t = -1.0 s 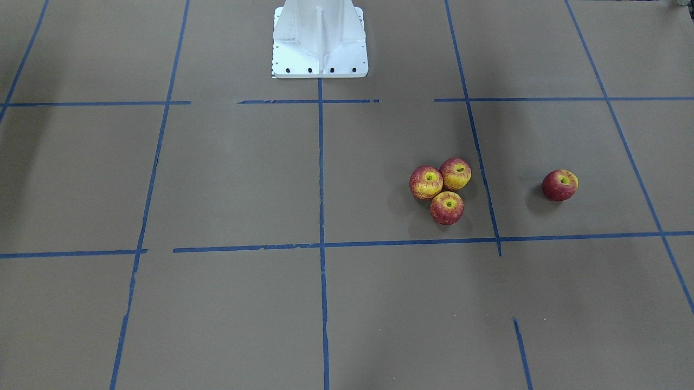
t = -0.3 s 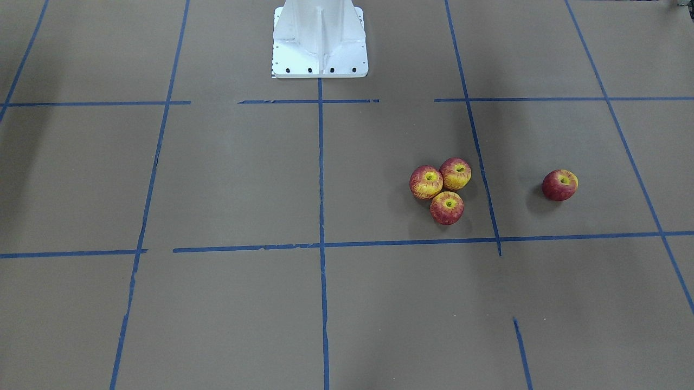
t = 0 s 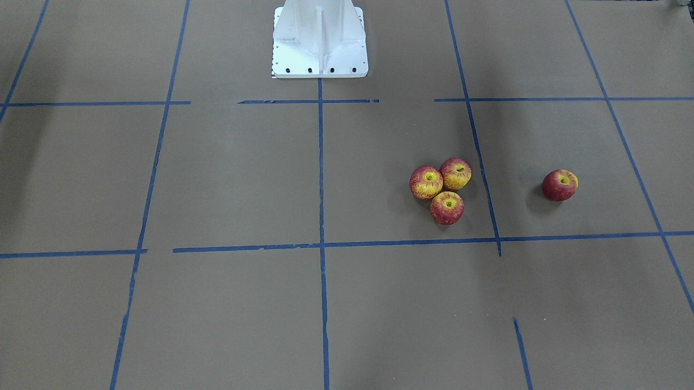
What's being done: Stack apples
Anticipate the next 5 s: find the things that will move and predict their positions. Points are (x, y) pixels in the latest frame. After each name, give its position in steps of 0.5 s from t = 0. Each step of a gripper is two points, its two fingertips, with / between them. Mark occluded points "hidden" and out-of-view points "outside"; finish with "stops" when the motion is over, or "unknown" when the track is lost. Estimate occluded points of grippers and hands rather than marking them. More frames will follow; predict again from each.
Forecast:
red apple: (560, 185) (560, 185) (560, 185) (560, 185) (560, 185) (560, 185) (560, 185) (553, 183) (520, 178) (488, 174) (475, 174)
robot's left gripper: outside outside (680, 152)/(643, 147) (614, 168)/(578, 168) (589, 175)/(554, 178) (584, 181)/(549, 184) (578, 182)/(543, 185) (566, 183)/(539, 184) (533, 173)/(505, 173) (489, 175)/(462, 176) (467, 176)/(441, 176)

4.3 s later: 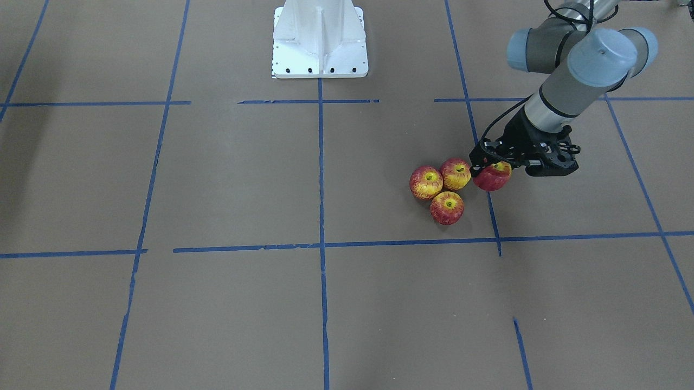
red apple: (492, 174) (479, 174) (465, 174) (453, 174) stops
robot's left gripper: (500, 174)/(473, 175) (472, 176)/(445, 177) (463, 174)/(436, 174) (462, 174)/(435, 173) (466, 172)/(431, 172) (505, 173)/(468, 172) (658, 154)/(614, 149) outside outside outside outside

